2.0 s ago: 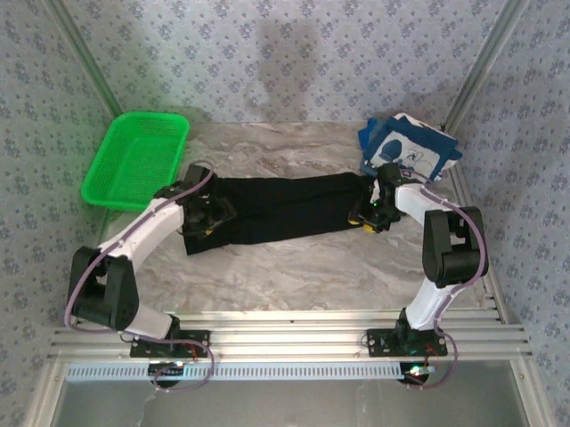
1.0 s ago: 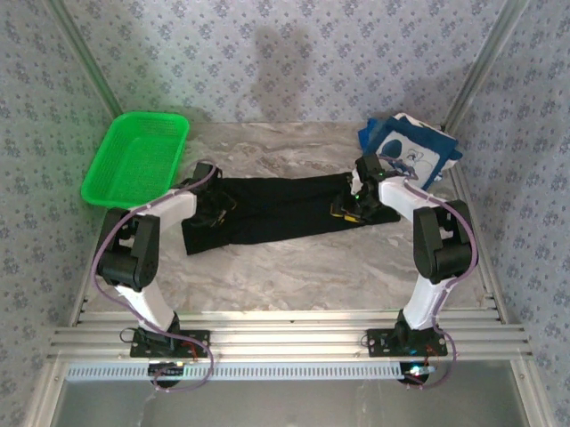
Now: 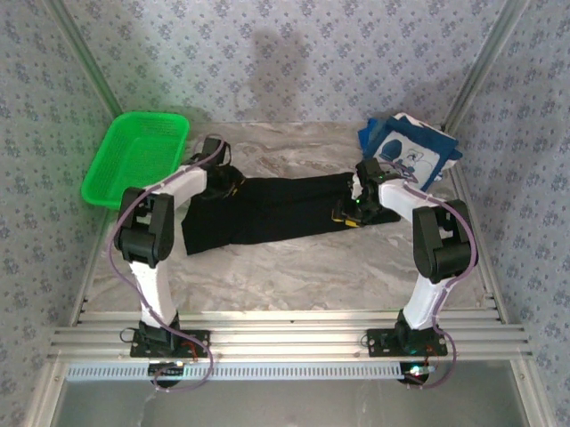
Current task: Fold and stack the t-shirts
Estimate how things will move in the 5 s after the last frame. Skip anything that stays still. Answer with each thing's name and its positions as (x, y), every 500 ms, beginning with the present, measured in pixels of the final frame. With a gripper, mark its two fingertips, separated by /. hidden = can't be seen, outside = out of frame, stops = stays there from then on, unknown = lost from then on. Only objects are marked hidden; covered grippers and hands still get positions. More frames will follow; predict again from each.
black t-shirt: (283, 209) (283, 209) (283, 209) (283, 209) (283, 209) (283, 209) (283, 209) (283, 209) (288, 213) (293, 216) (291, 221)
robot's left gripper: (236, 189)/(241, 182) (220, 170)/(234, 146) (199, 233)/(209, 216) (240, 205)/(243, 202) (257, 181)/(263, 175) (201, 228)/(217, 210) (188, 270)/(201, 252) (192, 264)/(200, 250) (184, 255)/(184, 255) (195, 253)/(203, 236) (200, 241)/(204, 234)
robot's right gripper: (336, 219)/(346, 222) (346, 222)/(357, 227) (365, 215)/(376, 222) (354, 217)/(365, 224) (355, 223)/(365, 230) (385, 218)/(397, 228) (390, 220)/(404, 232) (384, 213)/(393, 221) (399, 235)/(399, 236) (397, 249)/(397, 249) (396, 251)/(397, 251)

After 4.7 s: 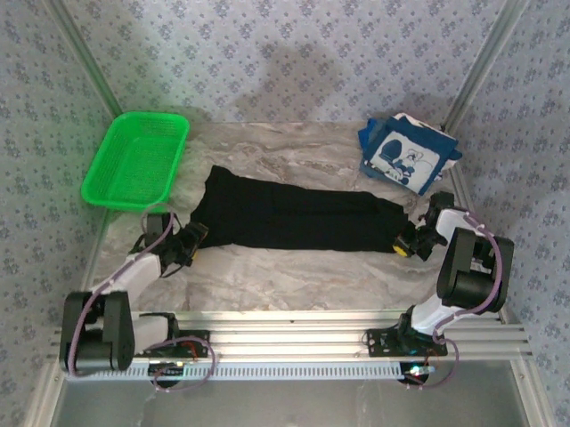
black t-shirt: (293, 216) (290, 225) (286, 233) (285, 237) (285, 237) (285, 237) (285, 237) (284, 235) (287, 227) (301, 214) (301, 209)
robot's left gripper: (196, 250)/(204, 233) (194, 237)/(194, 236) (181, 261)/(183, 258) (179, 232)/(191, 218) (244, 229)/(258, 221) (238, 256)/(251, 247) (237, 255)/(250, 246) (232, 255)/(245, 245) (230, 237)/(243, 229) (247, 190)/(260, 184) (274, 164)/(286, 158)
robot's right gripper: (397, 249)/(397, 250) (396, 253)/(396, 253) (396, 259)/(397, 260) (399, 238)/(409, 249) (357, 214)/(359, 215) (370, 218)/(373, 219) (391, 206)/(396, 207) (399, 211)/(408, 215) (378, 236)/(386, 241) (357, 263)/(363, 267) (296, 259)/(304, 265)

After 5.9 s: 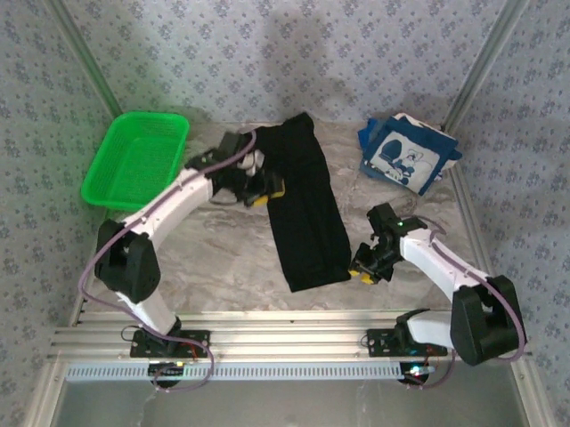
black t-shirt: (300, 201) (300, 201) (300, 201) (300, 201) (300, 206) (299, 211) stops
robot's left gripper: (267, 199)/(281, 191) (272, 244)/(284, 236) (278, 249)/(289, 242) (277, 254)/(288, 247) (277, 255)/(286, 249) (276, 255)/(285, 248) (265, 283)/(281, 274) (268, 295)/(284, 287) (271, 294)/(287, 286) (291, 307)/(307, 300) (289, 303)/(301, 298)
robot's right gripper: (354, 273)/(361, 278) (349, 270)/(355, 274) (346, 266)/(352, 271) (344, 265)/(349, 268) (350, 267)/(351, 268) (354, 283)/(354, 283) (343, 283)/(343, 284) stops

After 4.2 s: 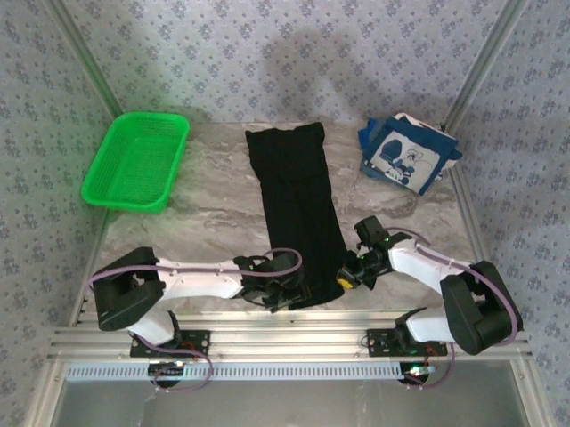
black t-shirt: (299, 213) (299, 213) (299, 213) (296, 210) (289, 188) (289, 184) (290, 182) (293, 179) (295, 175) stops
robot's left gripper: (287, 303)/(304, 296) (289, 306)/(303, 300) (291, 302)/(298, 300) (285, 293)/(285, 293) (266, 245)/(266, 245) (253, 213)/(253, 213) (256, 197)/(256, 197) (262, 191)/(262, 191) (260, 151)/(270, 144) (231, 196)/(243, 187) (206, 239)/(219, 230)
robot's right gripper: (340, 282)/(340, 282) (340, 284)/(341, 285) (340, 284)/(341, 284) (339, 279)/(339, 279) (327, 237)/(328, 238) (319, 198)/(319, 198) (321, 189)/(322, 190) (325, 187)/(325, 187) (330, 144)/(336, 149) (316, 195)/(316, 195) (301, 168)/(301, 168)

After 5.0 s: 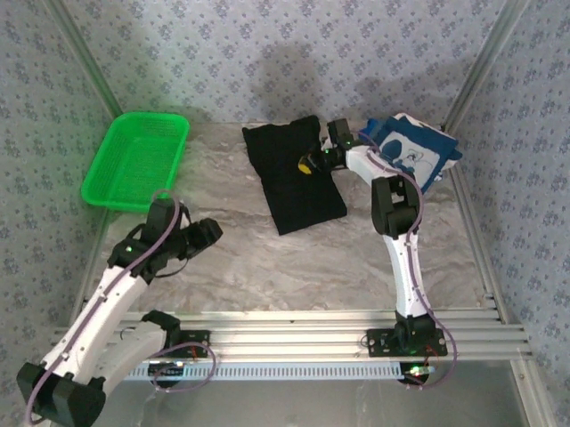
black t-shirt: (296, 174) (296, 174) (296, 174) (296, 174) (297, 178) (300, 196) (302, 213) (303, 210) (303, 202) (303, 200) (301, 194)
robot's left gripper: (206, 240)/(219, 230) (220, 251)/(235, 241) (263, 240)/(274, 227) (279, 232)/(288, 219) (285, 225)/(285, 225) (272, 249)/(272, 249) (266, 269)/(266, 269) (265, 231)/(265, 231) (269, 200)/(269, 200) (271, 184)/(271, 184) (273, 172)/(273, 172)
robot's right gripper: (301, 167)/(301, 167) (330, 152)/(338, 163) (351, 197)/(362, 210) (336, 200)/(346, 211) (334, 208)/(335, 210) (333, 252)/(333, 252) (334, 270)/(334, 271) (331, 232)/(332, 233) (334, 199)/(334, 200) (335, 184)/(336, 185) (333, 171)/(336, 175)

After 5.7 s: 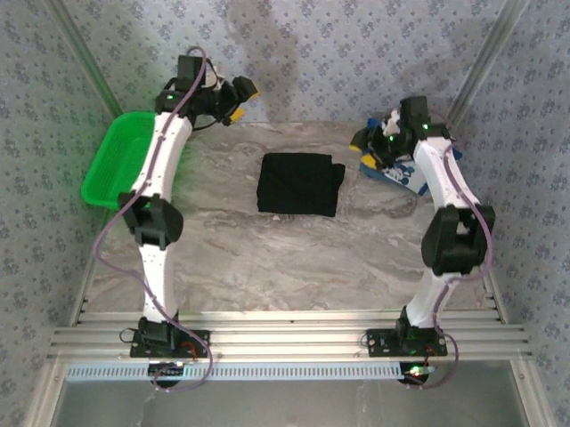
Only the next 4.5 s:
black t-shirt: (298, 184) (298, 184) (298, 184) (298, 185) (306, 180) (340, 152) (390, 127) (409, 141) (411, 145) (414, 149)
robot's left gripper: (244, 111)/(257, 94) (192, 205)/(219, 191) (181, 242)/(207, 227) (170, 257)/(196, 239) (170, 257)/(197, 239) (171, 250)/(197, 233) (172, 245)/(200, 228) (169, 244)/(197, 228) (167, 244)/(196, 227) (151, 243)/(183, 232)
robot's right gripper: (351, 147)/(362, 159) (345, 221)/(369, 234) (321, 169)/(343, 179) (316, 176)/(338, 183) (316, 180)/(317, 180) (354, 119)/(357, 119) (396, 108)/(398, 108) (446, 136)/(457, 148) (465, 147)/(482, 174) (384, 230)/(414, 238)

